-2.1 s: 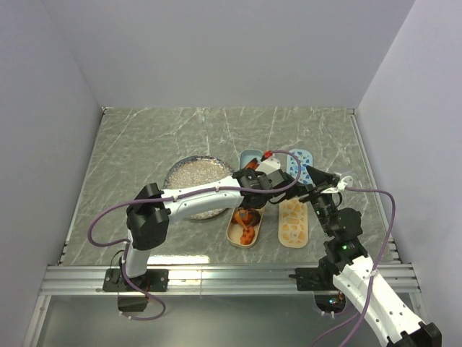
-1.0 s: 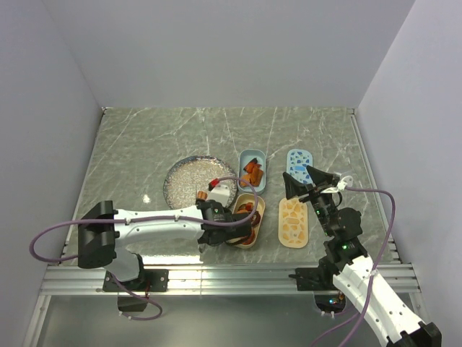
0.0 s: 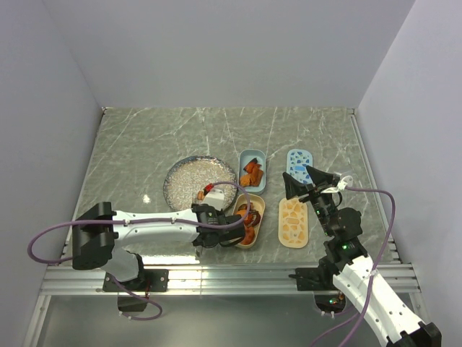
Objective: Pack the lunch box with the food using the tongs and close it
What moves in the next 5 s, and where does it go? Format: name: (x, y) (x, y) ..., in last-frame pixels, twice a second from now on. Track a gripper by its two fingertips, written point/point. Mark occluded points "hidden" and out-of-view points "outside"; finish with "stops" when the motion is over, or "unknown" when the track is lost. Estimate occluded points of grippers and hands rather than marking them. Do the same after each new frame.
metal tongs: (200, 225) (200, 225) (199, 225) (200, 224) (202, 218) (199, 187) (180, 158) (144, 156) (143, 160) stops
robot's left gripper: (192, 227)/(205, 229) (194, 226)/(206, 228) (193, 227)/(203, 229) (195, 228)/(200, 229) (199, 222)/(206, 223) (203, 186)/(210, 186) (182, 152)/(188, 151) (138, 165)/(144, 162) (134, 171)/(154, 161) (118, 165)/(139, 149) (109, 173)/(128, 156)
robot's right gripper: (284, 172)/(306, 166) (284, 172)/(306, 166) (284, 172)/(305, 166) (283, 172)/(305, 166) (280, 174)/(301, 167) (270, 177)/(289, 167) (267, 176)/(286, 168) (259, 170)/(277, 163) (249, 169)/(266, 160) (198, 166)/(213, 150) (149, 176)/(162, 159)

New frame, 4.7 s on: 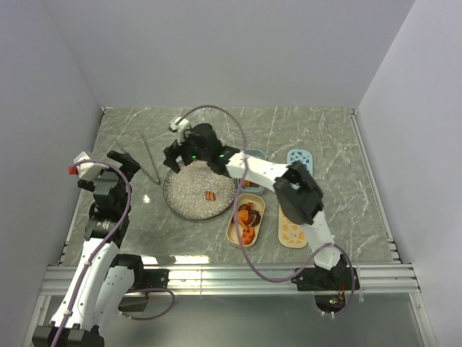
metal tongs: (143, 160) (143, 160) (143, 160) (143, 160) (144, 161) (149, 163) (152, 165) (155, 167) (157, 168) (160, 169) (166, 166)
robot's left gripper: (107, 171)/(126, 154) (114, 173)/(134, 157) (115, 170)/(135, 156) (118, 170)/(138, 157) (119, 170)/(139, 159) stops
robot's right gripper: (165, 164)/(178, 147) (146, 179)/(160, 163) (149, 186)/(163, 172) (145, 190)/(158, 178) (149, 185)/(157, 179) (158, 183)/(162, 180) (175, 185)/(178, 182) (173, 189)/(188, 178) (157, 176)/(174, 164) (158, 179)/(175, 167) (164, 179)/(180, 168)

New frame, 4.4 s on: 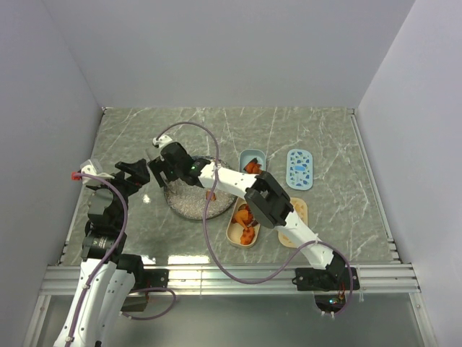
metal tongs: (159, 170) (165, 167) (171, 164) (177, 161) (211, 165) (225, 202) (232, 220) (234, 220) (233, 219) (233, 214) (241, 214)
small orange-brown meat piece: (210, 196) (212, 196) (213, 197) (215, 197) (216, 197) (216, 197) (216, 197) (216, 197) (216, 197) (216, 192) (224, 191)
robot's right gripper: (157, 179)/(174, 167) (163, 179)/(179, 168) (166, 178)/(177, 171) (176, 174)/(186, 168) (212, 181)/(221, 177) (225, 215)/(234, 210) (235, 233)/(244, 227) (234, 232)/(245, 227) (233, 231)/(243, 225) (234, 229)/(241, 225) (241, 218)/(247, 215)

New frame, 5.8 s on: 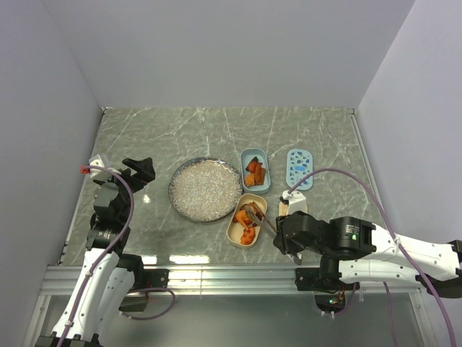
metal tongs: (271, 231) (275, 227) (278, 221) (253, 191) (226, 175) (203, 163) (189, 165) (183, 169) (176, 165) (167, 160) (154, 158)
robot's left gripper: (129, 169)/(149, 158) (129, 169)/(149, 158) (129, 169)/(149, 158) (129, 169)/(149, 158) (158, 167)/(171, 162) (178, 174)/(181, 171) (188, 177)/(191, 173) (192, 174)/(195, 169) (194, 168)/(195, 167) (170, 152)/(171, 149) (158, 155)/(160, 152)
robot's right gripper: (275, 242)/(281, 239) (274, 243)/(287, 239) (275, 230)/(288, 225) (249, 202)/(263, 197) (221, 191)/(234, 185) (204, 180)/(217, 174) (193, 184)/(205, 178) (188, 190)/(199, 183) (185, 195)/(200, 184) (195, 190)/(219, 176) (238, 157)/(263, 150)

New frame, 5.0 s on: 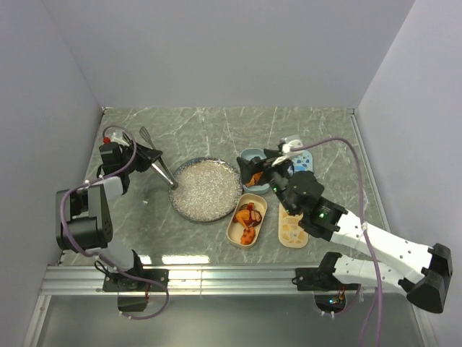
metal tongs: (154, 158) (147, 167) (152, 185) (154, 190) (153, 191) (152, 193) (152, 194) (152, 198) stops
robot's left gripper: (158, 155)/(160, 152) (151, 168)/(154, 166) (153, 186)/(159, 182) (144, 186)/(156, 179) (144, 190)/(156, 183) (144, 191)/(150, 188) (142, 198)/(142, 198) (139, 198)/(143, 195) (122, 182)/(143, 168) (115, 166)/(137, 152) (114, 159)/(136, 147)
robot's right gripper: (238, 157)/(263, 150) (249, 149)/(273, 142) (250, 148)/(272, 140) (250, 149)/(272, 141) (249, 149)/(271, 141) (246, 150)/(268, 142) (246, 151)/(267, 143) (244, 152)/(265, 144) (250, 151)/(272, 143) (262, 154)/(286, 149) (289, 150)/(312, 154)

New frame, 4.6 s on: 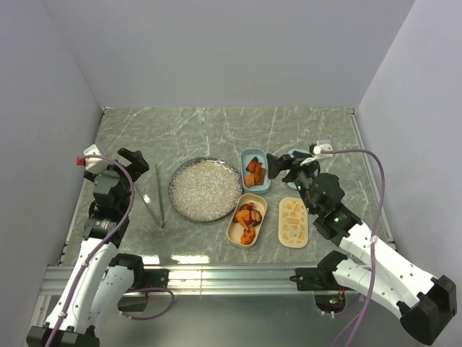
blue patterned lid: (300, 169) (300, 169) (300, 169) (294, 168) (288, 166) (284, 165) (283, 165) (283, 165) (280, 163) (276, 161) (276, 161)
robot's left gripper: (115, 165)/(138, 152) (115, 158)/(137, 146) (123, 154)/(145, 145) (126, 153)/(148, 145) (127, 153)/(149, 145) (142, 152)/(164, 148) (186, 155)/(205, 158) (192, 152)/(212, 157) (189, 150)/(210, 154) (188, 150)/(209, 154) (225, 136)/(245, 141)
robot's right gripper: (269, 153)/(294, 151) (293, 154)/(315, 160) (300, 161)/(320, 171) (296, 167)/(310, 174) (300, 170)/(300, 170) (289, 169)/(300, 173) (282, 169)/(297, 174) (282, 168)/(296, 172) (282, 170)/(292, 173) (285, 169)/(287, 170) (286, 169)/(287, 169)

